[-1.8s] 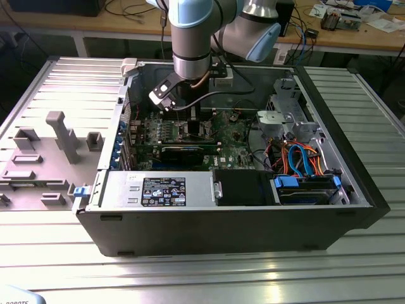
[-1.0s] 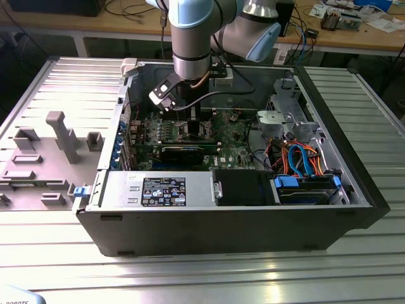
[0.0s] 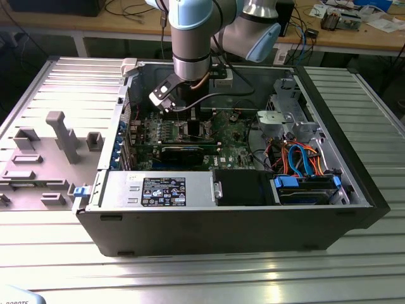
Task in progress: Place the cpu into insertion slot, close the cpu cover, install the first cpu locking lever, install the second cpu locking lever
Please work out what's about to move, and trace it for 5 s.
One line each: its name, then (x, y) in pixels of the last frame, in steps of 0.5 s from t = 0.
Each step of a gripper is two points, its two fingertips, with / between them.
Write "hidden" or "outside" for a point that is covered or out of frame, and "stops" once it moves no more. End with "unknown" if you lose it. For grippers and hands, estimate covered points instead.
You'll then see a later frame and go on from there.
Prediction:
gripper: (194, 139)/(193, 124) (194, 139)/(193, 124) (194, 137)/(193, 122) (194, 136)/(193, 121) (193, 135)/(193, 120) (193, 132)/(193, 117) (193, 131)/(192, 119) (193, 126)/(193, 125) stops

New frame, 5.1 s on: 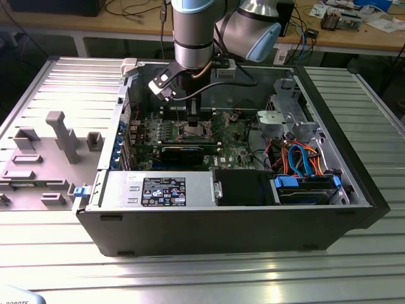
gripper: (193, 125)/(193, 125) (192, 125)/(192, 125) (192, 121)/(192, 121) (192, 120)/(192, 120) (195, 120)/(195, 120) (197, 120)/(197, 120) (198, 117)/(198, 117) (198, 114)/(198, 114) (203, 114)/(203, 114) (207, 114)/(207, 114) (210, 114)/(210, 114)

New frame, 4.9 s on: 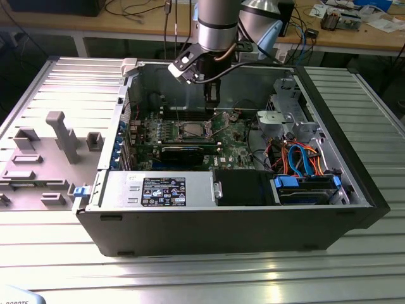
gripper: (209, 114)/(209, 114) (214, 114)/(214, 114) (218, 114)/(218, 113) (222, 114)/(222, 113) (225, 114)/(225, 113) (225, 114)/(225, 113) (226, 114)/(226, 113) (232, 114)/(232, 114) (235, 115)/(235, 115) stops

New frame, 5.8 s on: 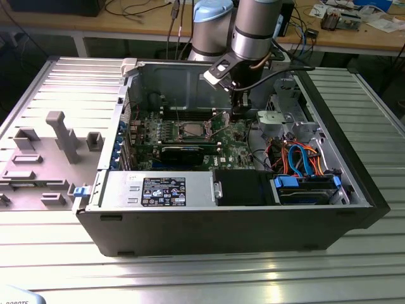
metal CPU socket cover: (219, 123) (218, 123) (217, 122) (216, 122) (215, 121) (214, 121) stops
gripper: (234, 119)/(234, 119) (232, 119)/(232, 118) (230, 118)/(230, 118) (228, 118)/(228, 118) (226, 118)/(226, 118) (224, 118)/(224, 118) stops

